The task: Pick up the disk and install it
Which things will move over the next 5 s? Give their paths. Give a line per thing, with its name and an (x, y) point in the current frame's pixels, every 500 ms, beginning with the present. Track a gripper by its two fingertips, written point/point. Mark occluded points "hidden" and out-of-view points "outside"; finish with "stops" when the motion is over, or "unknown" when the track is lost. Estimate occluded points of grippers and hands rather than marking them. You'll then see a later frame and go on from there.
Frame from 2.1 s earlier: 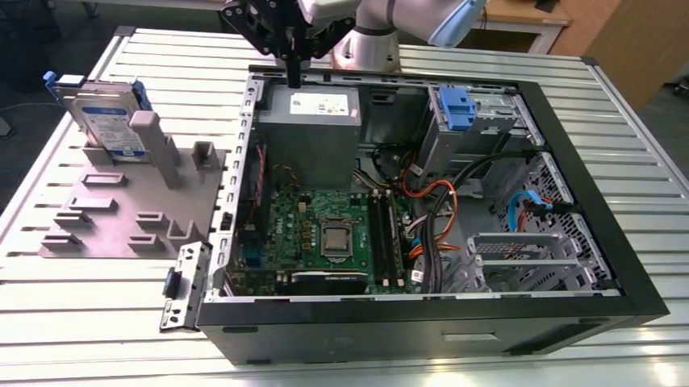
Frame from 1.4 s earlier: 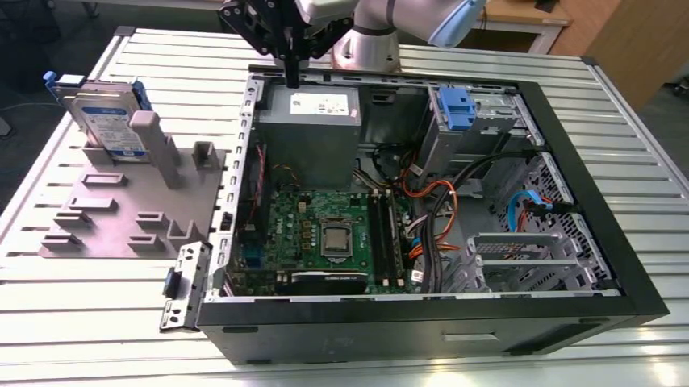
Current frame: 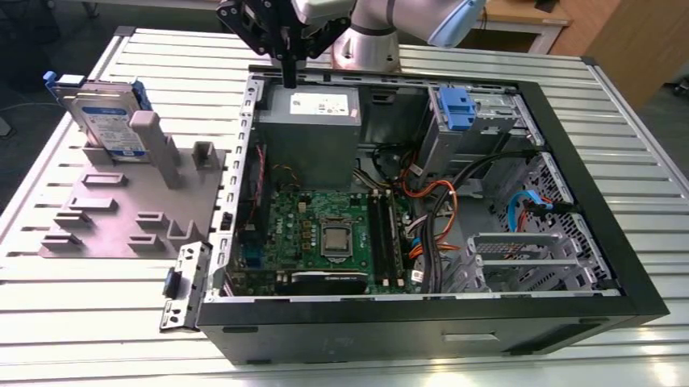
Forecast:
gripper: (295, 85)/(294, 85) (294, 85)/(293, 85) (293, 85)/(292, 85) (292, 85)/(291, 85) (290, 85)/(290, 85) (289, 85)/(288, 85) (285, 85)/(285, 85) (281, 85)/(281, 85) (276, 84)/(275, 84) (269, 84)/(269, 84) (261, 84)/(261, 84)

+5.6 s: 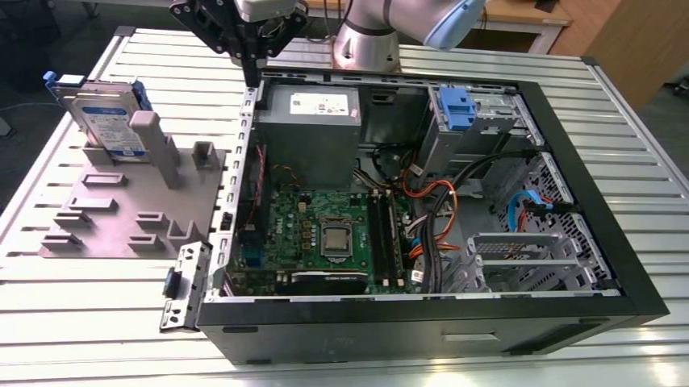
gripper: (259, 84)/(258, 84) (258, 84)/(258, 84) (257, 84)/(256, 84) (252, 84)/(252, 84) (251, 84)/(250, 84) (250, 84)/(249, 83) (248, 83)/(248, 83) (248, 83)/(247, 83) (248, 83)/(247, 83) (247, 83)/(247, 83) (242, 84)/(241, 84)

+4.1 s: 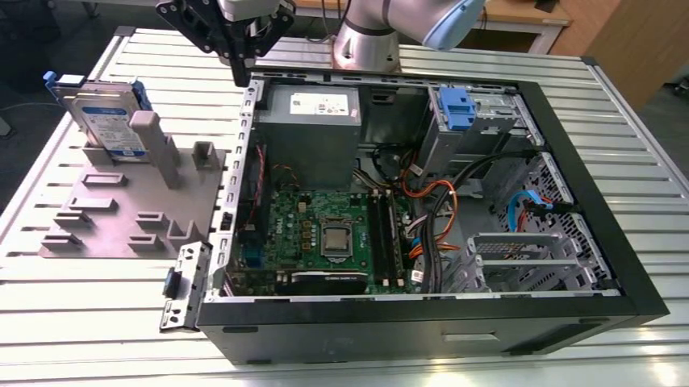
gripper: (248, 83)/(247, 83) (246, 83)/(245, 83) (241, 84)/(241, 84) (241, 84)/(240, 84) (240, 84)/(239, 84) (240, 82)/(240, 82) (240, 81)/(240, 81) (241, 80)/(240, 80) (241, 78)/(240, 78) (238, 78)/(238, 78) (234, 78)/(233, 78)

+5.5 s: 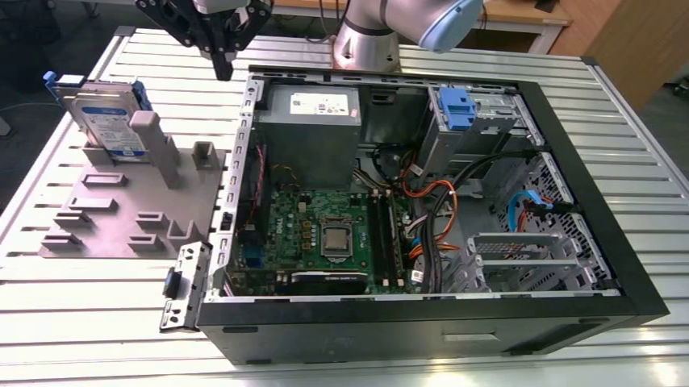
gripper: (230, 78)/(230, 78) (228, 78)/(227, 78) (223, 78)/(222, 78) (218, 78)/(218, 77) (212, 77)/(212, 77) (207, 77)/(207, 77) (205, 77)/(204, 77) stops

